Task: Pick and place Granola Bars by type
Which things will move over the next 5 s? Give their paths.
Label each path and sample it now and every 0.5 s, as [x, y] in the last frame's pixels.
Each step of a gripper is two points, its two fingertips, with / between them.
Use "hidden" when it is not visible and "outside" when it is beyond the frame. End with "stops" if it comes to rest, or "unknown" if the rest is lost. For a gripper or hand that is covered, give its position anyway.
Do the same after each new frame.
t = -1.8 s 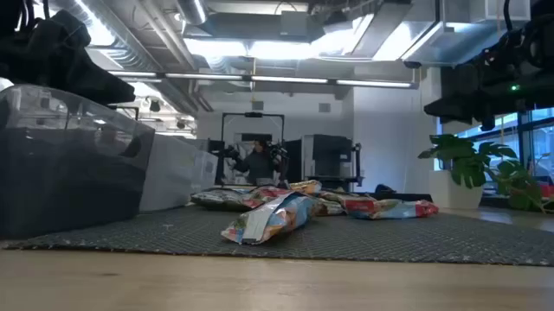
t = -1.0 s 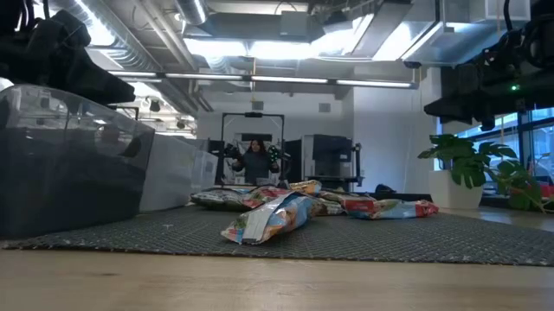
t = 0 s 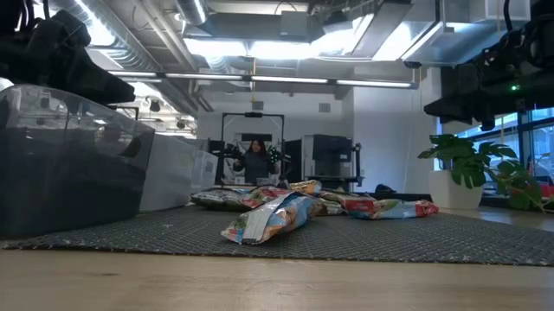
robot's left gripper: [135, 98]/[134, 93] [135, 98]/[134, 93] [135, 98]/[134, 93] [135, 98]/[134, 93] [135, 98]/[134, 93] [135, 98]/[133, 94] [136, 98]/[134, 94] [136, 98]/[134, 93] [136, 99]/[135, 93] [136, 100]/[134, 91] [150, 59]/[148, 49]

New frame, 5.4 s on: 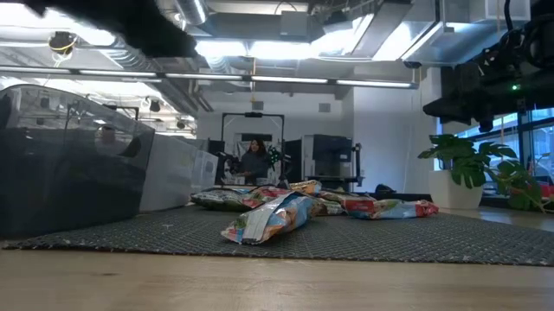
yellow-brown granola bar: [251, 192] [251, 192] [251, 192] [251, 192] [251, 192] [251, 192] [250, 193] [251, 194] [255, 194] [259, 168] [222, 133]
robot's left gripper: [203, 56]/[201, 49] [262, 129]/[259, 124] [261, 179]/[257, 178] [261, 176]/[257, 176] [255, 178]/[250, 180] [252, 181]/[244, 181] [250, 195]/[242, 198] [251, 206]/[243, 209] [259, 198]/[255, 201] [268, 174]/[265, 175] [241, 111]/[239, 110]

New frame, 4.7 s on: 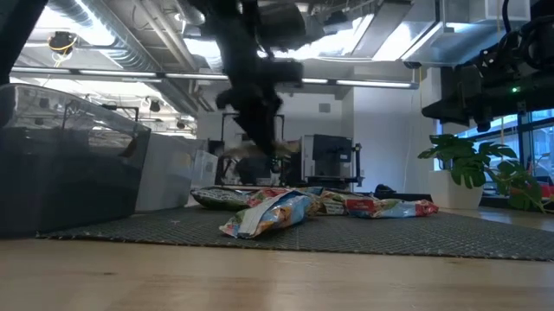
yellow-brown granola bar: [261, 150] [197, 121] hidden hidden hidden hidden hidden hidden hidden hidden hidden
robot's left gripper: [270, 149]/[267, 151] [213, 126]/[213, 125] [179, 163]/[177, 164] [183, 162]/[182, 163] [183, 162]/[181, 164] [183, 162]/[181, 164] [224, 126]/[222, 123] [250, 125]/[244, 117] [261, 175]/[252, 171] [257, 191]/[249, 192] [252, 207]/[245, 211]

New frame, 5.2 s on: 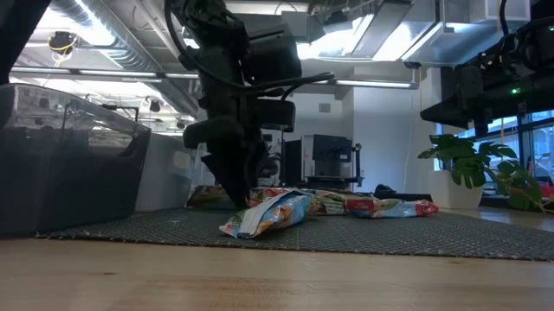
green and blue granola bar: [229, 197] [229, 197] [230, 197] [230, 197] [242, 161] [222, 96] hidden hidden hidden hidden hidden
robot's left gripper: [252, 207]/[244, 211] [251, 207]/[245, 211] [248, 209]/[245, 211] [249, 208]/[247, 209] [257, 168]/[255, 168] [236, 105]/[234, 104] [163, 139]/[160, 137] [143, 161]/[140, 160] [143, 161]/[140, 160] [150, 157]/[144, 155] [200, 113]/[198, 106]

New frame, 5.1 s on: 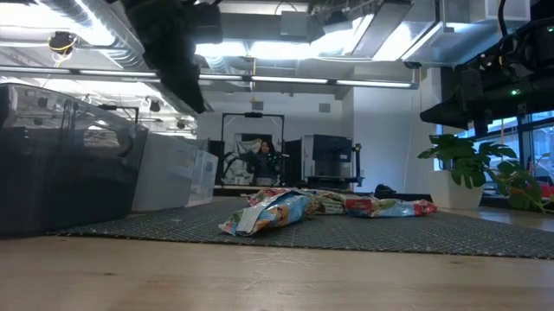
red and green granola bar: [280, 200] [280, 200] [280, 200] [280, 200] [280, 200] [280, 200] [280, 200] [280, 200] [280, 200] [285, 201] [292, 202]
blue and orange granola bar: [267, 213] [267, 213] [267, 213] [267, 213] [267, 213] [267, 213] [267, 213] [267, 213] [267, 213] [279, 214] [295, 215]
green and white granola bar: [323, 205] [323, 205] [323, 205] [323, 205] [323, 205] [323, 205] [323, 205] [323, 205] [323, 205] [329, 205] [337, 205]
gray woven mat: [311, 223] [311, 223] [311, 223] [311, 223] [311, 223] [311, 223] [311, 223] [311, 223] [311, 223] [317, 223] [327, 223]
robot's left gripper: [202, 112]/[200, 105] [245, 83]/[247, 75] [249, 80]/[248, 76] [252, 79]/[251, 75] [251, 85]/[252, 81] [287, 82]/[287, 75] [308, 131]/[309, 126] [293, 177]/[296, 177] [283, 186]/[288, 187] [282, 192]/[287, 194] [289, 216]/[297, 219]

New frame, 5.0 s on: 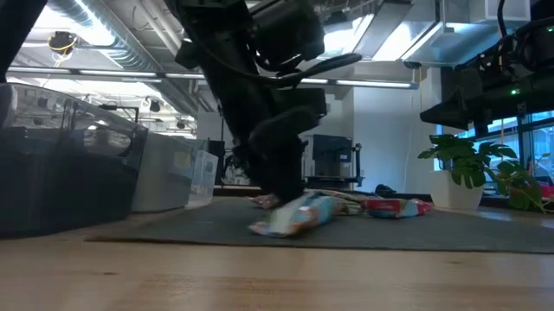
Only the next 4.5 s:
red and green granola bar: [293, 202] [298, 202] [304, 202] [309, 201] [301, 203] [290, 204] [297, 185] [266, 120] [174, 86] [77, 97]
blue and orange granola bar: [296, 215] [307, 215] [318, 216] [326, 216] [312, 221] [282, 222] [257, 222] [249, 221] stops
red and blue granola bar: [398, 208] [403, 208] [407, 208] [411, 208] [413, 210] [406, 212] [399, 213] stops
green and white granola bar: [338, 205] [344, 204] [350, 204] [355, 204] [352, 206] [341, 208] [325, 208] [319, 207] stops
gray woven mat: [327, 223] [334, 223] [340, 223] [345, 223] [335, 228] [319, 232] [307, 233] stops
robot's left gripper: [293, 214]/[302, 217] [331, 198]/[342, 196] [330, 198]/[340, 197] [297, 211]/[305, 215] [288, 221]/[289, 223] [268, 230]/[265, 233] [273, 197]/[271, 199] [250, 110]/[250, 107] [135, 89]/[131, 85] [12, 101]/outside

